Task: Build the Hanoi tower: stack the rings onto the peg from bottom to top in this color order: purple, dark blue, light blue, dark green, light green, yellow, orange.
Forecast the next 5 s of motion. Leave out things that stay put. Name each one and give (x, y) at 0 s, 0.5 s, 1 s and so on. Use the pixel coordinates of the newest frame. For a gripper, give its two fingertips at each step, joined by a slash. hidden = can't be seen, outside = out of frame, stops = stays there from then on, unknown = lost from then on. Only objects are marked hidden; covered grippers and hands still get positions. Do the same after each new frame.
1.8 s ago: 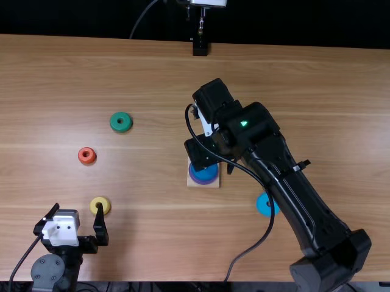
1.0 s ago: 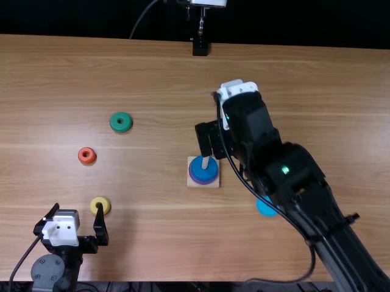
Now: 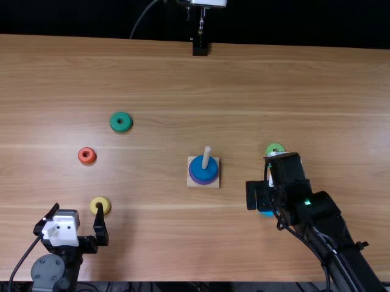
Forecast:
light blue ring: (268, 204) (268, 204) (268, 204) (267, 204) (266, 204) hidden (230, 148) hidden hidden hidden (208, 150)
robot's right gripper: (250, 189)/(287, 186) (246, 192)/(281, 191) (246, 197)/(281, 196) (246, 200)/(280, 200) (251, 200)/(275, 200) (249, 177)/(275, 176) (218, 146)/(245, 140) (193, 141)/(220, 132) (192, 142)/(219, 133) stops

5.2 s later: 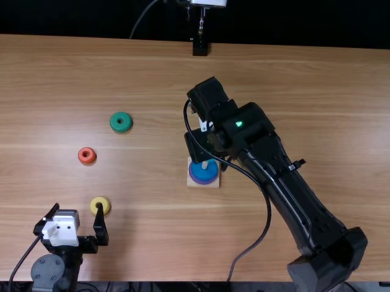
light blue ring: (208, 150) (208, 153) (205, 162) (204, 165) stops
robot's right gripper: (192, 148)/(218, 139) (191, 150)/(220, 140) (186, 136)/(222, 125) (217, 117)/(260, 109) (291, 166)/(338, 164) (280, 205)/(322, 200) (289, 202)/(329, 206) (292, 200)/(332, 205) stops

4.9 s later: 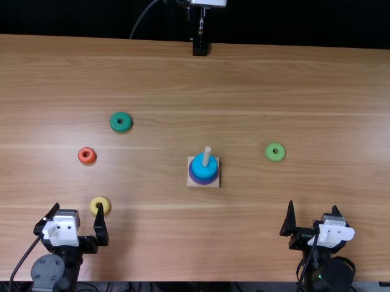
robot's left gripper: (61, 205)/(102, 205) (32, 192)/(82, 192) (37, 116)/(88, 116) (82, 99)/(120, 100) (104, 121)/(136, 129) (108, 116)/(140, 124) (109, 119)/(141, 127) (115, 120)/(135, 126) (107, 120)/(128, 126) (121, 126)/(144, 136) (164, 134)/(187, 146)

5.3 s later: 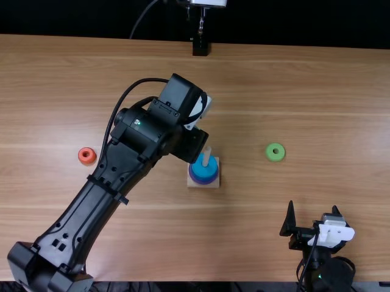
dark green ring: hidden (204, 136) hidden hidden hidden hidden hidden hidden hidden hidden (205, 162)
robot's left gripper: (176, 132)/(199, 144) (191, 130)/(215, 142) (194, 134)/(217, 146) (201, 141)/(224, 153) (200, 142)/(223, 154) (194, 137)/(217, 149) (194, 137)/(217, 149) (194, 138)/(217, 149) (197, 140)/(220, 152) (199, 143)/(221, 155) (194, 152)/(222, 168)

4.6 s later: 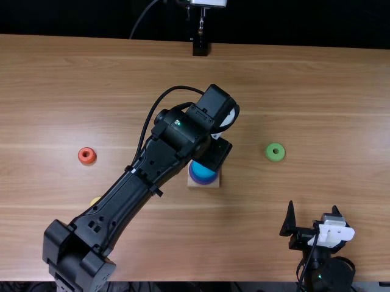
robot's left gripper: (198, 144)/(221, 156) (193, 153)/(224, 168) (178, 110)/(215, 125) (91, 118)/(135, 126) (62, 176)/(106, 179) (67, 196)/(108, 200) (68, 198)/(108, 202) (66, 200)/(107, 203) (67, 204)/(107, 207) stops

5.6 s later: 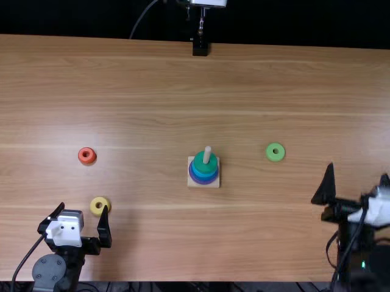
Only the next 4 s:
light green ring: (275, 152) (275, 152) (275, 152) (275, 152) (275, 152) (275, 152) (276, 155) (269, 157) (245, 147)
robot's right gripper: (332, 165)/(383, 174) (281, 122)/(324, 121) (264, 137)/(301, 135) (261, 139)/(295, 143) (258, 138)/(291, 142) (257, 144)/(290, 148) (264, 145)/(283, 148) (261, 151)/(281, 153) (228, 141)/(250, 137)

